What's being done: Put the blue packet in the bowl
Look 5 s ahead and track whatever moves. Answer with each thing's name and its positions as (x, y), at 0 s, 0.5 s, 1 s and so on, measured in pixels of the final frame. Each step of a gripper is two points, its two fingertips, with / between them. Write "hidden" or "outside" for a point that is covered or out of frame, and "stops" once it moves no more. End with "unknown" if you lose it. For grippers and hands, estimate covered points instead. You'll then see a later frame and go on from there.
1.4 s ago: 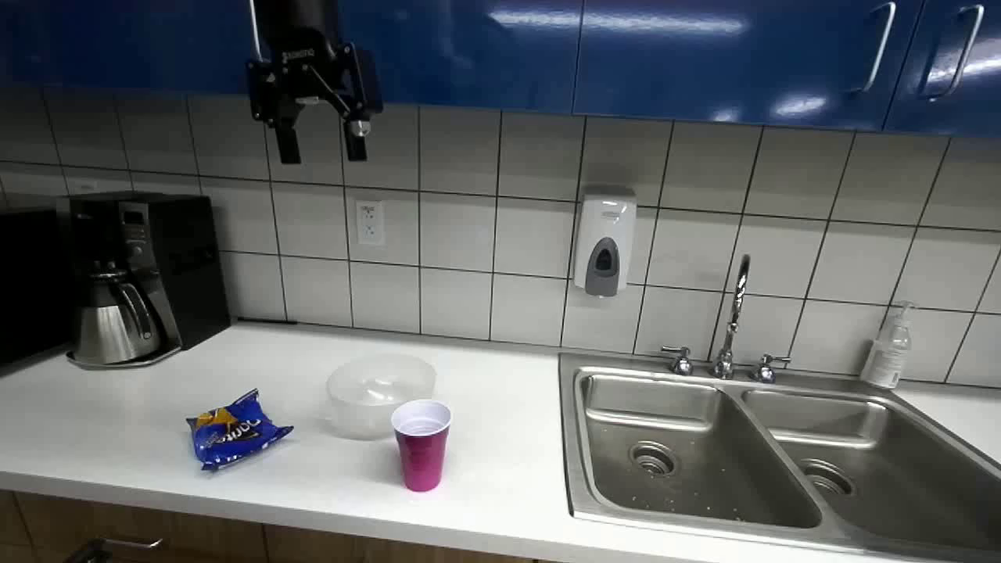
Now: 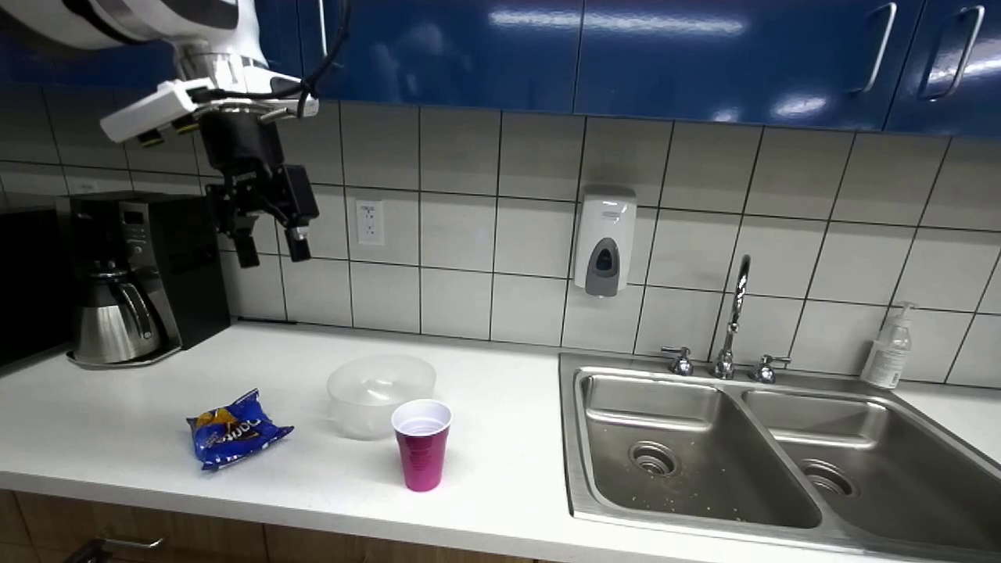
gripper: (304, 259)/(253, 266) (278, 323)/(243, 328) (248, 373)/(230, 374) (235, 394)/(223, 391) (236, 397)/(224, 391) (240, 407)/(226, 396) (242, 426)/(227, 412) (239, 436)/(224, 421) (239, 437)/(224, 422) (242, 435)/(226, 418) (241, 441)/(230, 427)

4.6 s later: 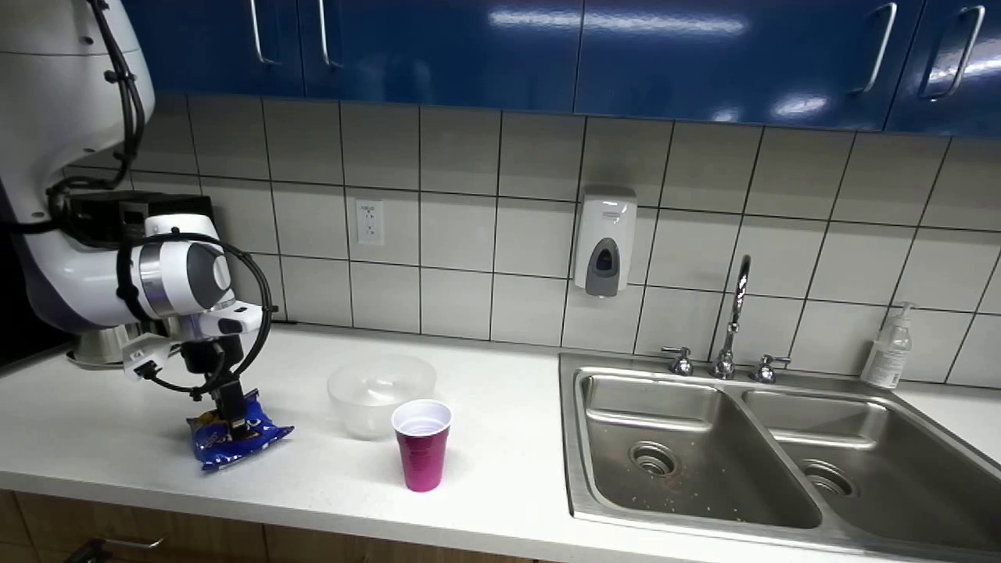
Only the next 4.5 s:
blue chip packet: (236, 433) (238, 436) (247, 425) (258, 412) (266, 389) (282, 358) (326, 351) (364, 368) (377, 400) (377, 400)
gripper: (242, 436)/(227, 418) (241, 440)/(232, 428) (239, 435)/(239, 434) (253, 420)/(253, 419) (266, 385)/(266, 384) (278, 352)/(278, 352) (325, 343)/(325, 343) (360, 364)/(360, 364) (380, 388)/(379, 385) (363, 380)/(356, 369)

